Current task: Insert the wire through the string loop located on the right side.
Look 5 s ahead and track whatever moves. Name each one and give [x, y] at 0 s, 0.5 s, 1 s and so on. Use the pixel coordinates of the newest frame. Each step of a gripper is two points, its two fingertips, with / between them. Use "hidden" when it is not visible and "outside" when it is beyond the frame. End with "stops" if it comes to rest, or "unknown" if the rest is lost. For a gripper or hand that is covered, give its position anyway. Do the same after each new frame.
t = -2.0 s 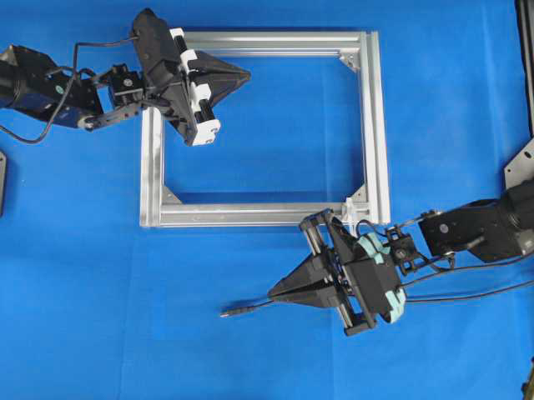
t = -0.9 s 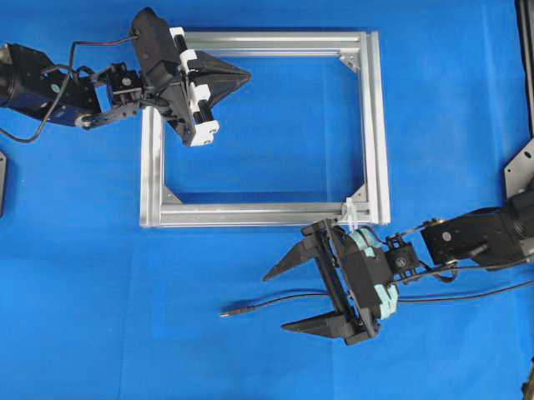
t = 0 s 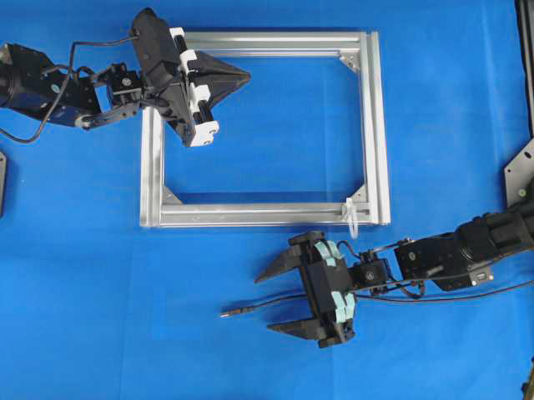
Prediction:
black wire with plug: [375, 300] [375, 298] [375, 298] [373, 298] [373, 298] [375, 297] [378, 295] [400, 281] [438, 257] [456, 236] [454, 219]
robot's right gripper: [267, 332]/[257, 283] [262, 307]/[261, 305] [261, 307]/[261, 306] [261, 310]/[261, 309] [261, 310]/[261, 309] [261, 310]/[261, 309] [261, 310]/[261, 309] [311, 295]/[311, 294] [396, 263]/[396, 261] [431, 251]/[430, 250] [420, 215]/[420, 213]

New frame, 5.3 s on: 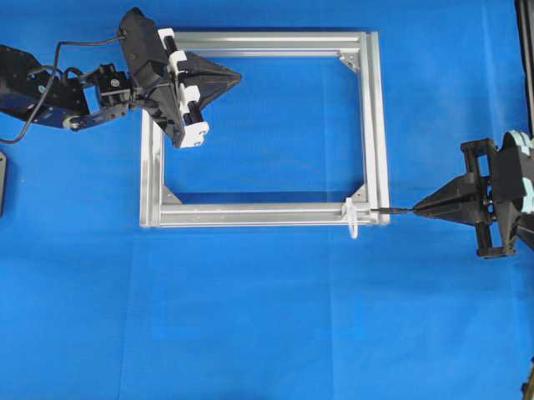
black wire with plug: [452, 209] [452, 209] [452, 209] [445, 212] [432, 216] [428, 217] stops
robot's left gripper: [237, 76]/[238, 80] [237, 77]/[238, 80] [237, 77]/[238, 80] [237, 77]/[238, 80] [237, 77]/[238, 81] [238, 76]/[239, 80] [240, 138]/[241, 142] [237, 204]/[236, 207] [262, 215]/[262, 219] [335, 210]/[335, 214] [337, 206]/[337, 221]
robot's right gripper: [419, 211]/[419, 210] [419, 211]/[419, 210] [419, 211]/[419, 210] [400, 212]/[400, 211] [368, 216]/[368, 214] [364, 216]/[364, 214] stops

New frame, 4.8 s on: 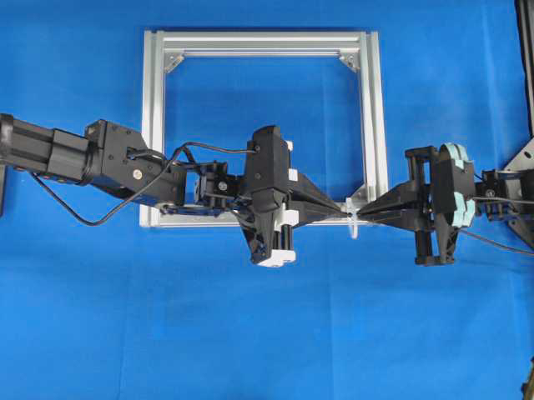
black wire with plug: [427, 217] [427, 217] [427, 217] [427, 217] [427, 219] [427, 219] [400, 222] [366, 225] [336, 225] [321, 221] [324, 220]
robot's left gripper: [337, 211]/[338, 215] [336, 187]/[338, 241] [335, 196]/[337, 246] [335, 196]/[337, 246] [336, 215]/[336, 225] [336, 216]/[336, 225] [329, 217]/[329, 225] [245, 205]/[245, 214] [145, 195]/[144, 203] [119, 194]/[119, 202] [120, 178]/[117, 222]
robot's right gripper: [363, 216]/[363, 215] [363, 216]/[363, 215] [363, 216]/[363, 215] [363, 216]/[363, 215] [363, 217]/[363, 216] [364, 235]/[363, 205] [364, 247]/[362, 190] stops

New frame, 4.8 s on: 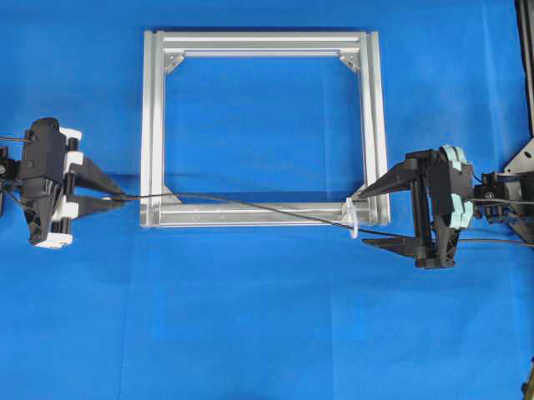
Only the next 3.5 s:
black wire with plug: [320, 220] [330, 219] stops
robot's left gripper: [119, 192]/[118, 207] [119, 176]/[115, 225] [138, 173]/[133, 225] [139, 169]/[134, 223] stops
robot's right gripper: [365, 248]/[363, 191] [366, 248]/[364, 192] [377, 242]/[371, 180] [385, 239]/[378, 176] stops

